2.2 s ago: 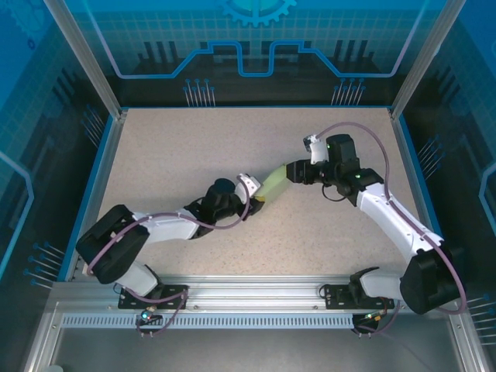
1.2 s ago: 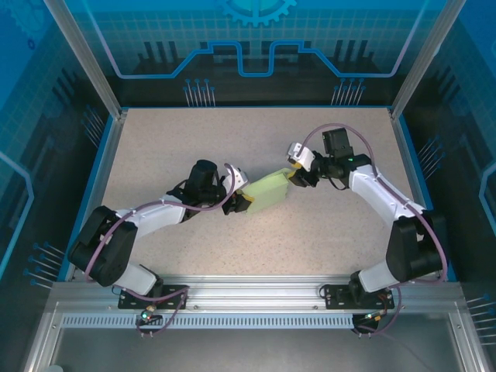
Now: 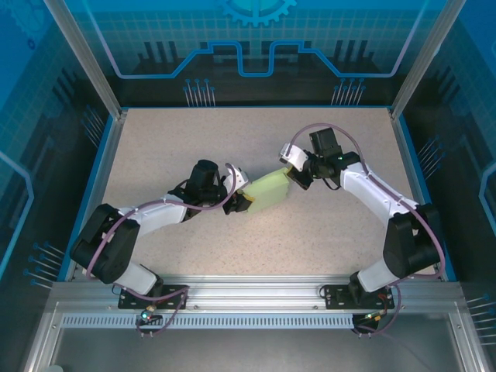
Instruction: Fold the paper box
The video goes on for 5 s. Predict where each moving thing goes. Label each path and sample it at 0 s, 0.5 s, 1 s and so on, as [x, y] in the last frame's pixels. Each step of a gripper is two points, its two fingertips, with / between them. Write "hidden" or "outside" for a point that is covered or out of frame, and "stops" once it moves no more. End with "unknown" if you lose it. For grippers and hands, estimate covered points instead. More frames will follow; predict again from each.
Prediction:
robot's left gripper: [249, 191]/[253, 199] [250, 188]/[254, 197] [251, 189]/[256, 197] [253, 189]/[257, 198] [252, 190]/[256, 199] [243, 184]/[253, 197] [234, 175]/[248, 189] [233, 174]/[239, 179] [234, 180]/[236, 182] stops
robot's right gripper: [289, 173]/[289, 172] [289, 171]/[289, 171] [290, 173]/[290, 173] [291, 175]/[291, 175] [292, 179]/[292, 179] [289, 185]/[290, 185] [288, 186]/[289, 185] [288, 186]/[288, 186] stops

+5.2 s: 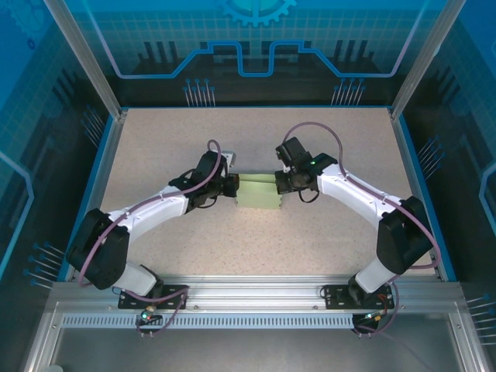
robot's left gripper: [236, 182]/[237, 182] [239, 184]/[239, 184] [239, 184]/[239, 184] [236, 184]/[237, 184] [236, 184]/[236, 184] [236, 186]/[237, 186] [230, 190]/[238, 191] [221, 188]/[237, 189] [227, 179]/[242, 178] [233, 188]/[244, 186] [234, 190]/[245, 189]
robot's right gripper: [284, 184]/[284, 184] [286, 185]/[286, 185] [287, 187]/[287, 187] [286, 187]/[286, 187] [284, 187]/[284, 187] [284, 190]/[284, 190] [284, 191]/[284, 191] [286, 191]/[286, 191] [286, 192]/[286, 192] [286, 192]/[287, 192] [285, 196]/[293, 194]

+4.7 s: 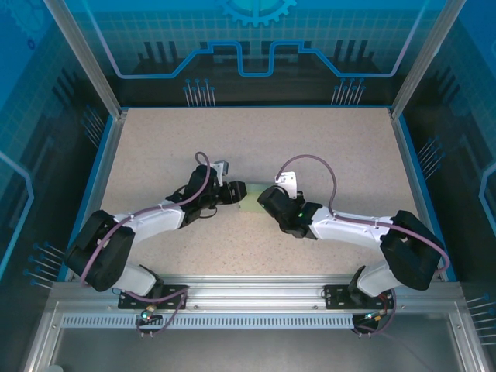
light green paper box: [261, 198] [263, 202] [263, 202] [263, 202] [263, 201] [263, 202] [263, 201] [263, 192] [262, 161] [261, 168] [260, 173]
robot's left gripper: [233, 190]/[245, 188] [234, 190]/[246, 189] [235, 192]/[247, 191] [236, 192]/[247, 191] [236, 192]/[246, 191] [235, 190]/[249, 189] [238, 189]/[250, 189] [239, 185]/[249, 184] [240, 156]/[250, 154] [239, 169]/[249, 168] [237, 182]/[251, 180]
robot's right gripper: [285, 193]/[288, 193] [283, 200]/[295, 197] [274, 200]/[290, 194] [287, 196]/[301, 197] [285, 193]/[292, 194] [282, 186]/[294, 187] [279, 197]/[291, 198] [277, 187]/[285, 188] [276, 155]/[284, 156] [273, 167]/[284, 168] [271, 177]/[282, 177]

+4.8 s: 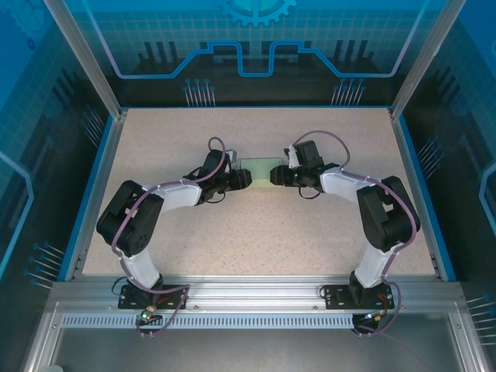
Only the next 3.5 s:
robot's left gripper: [238, 180]/[249, 178] [228, 173]/[245, 172] [179, 170]/[207, 171] [163, 181]/[190, 181] [164, 172]/[190, 174] stops
robot's right gripper: [272, 177]/[282, 178] [281, 168]/[295, 167] [320, 179]/[349, 176] [330, 184]/[358, 183] [323, 173]/[350, 169] [320, 175]/[346, 171] stops

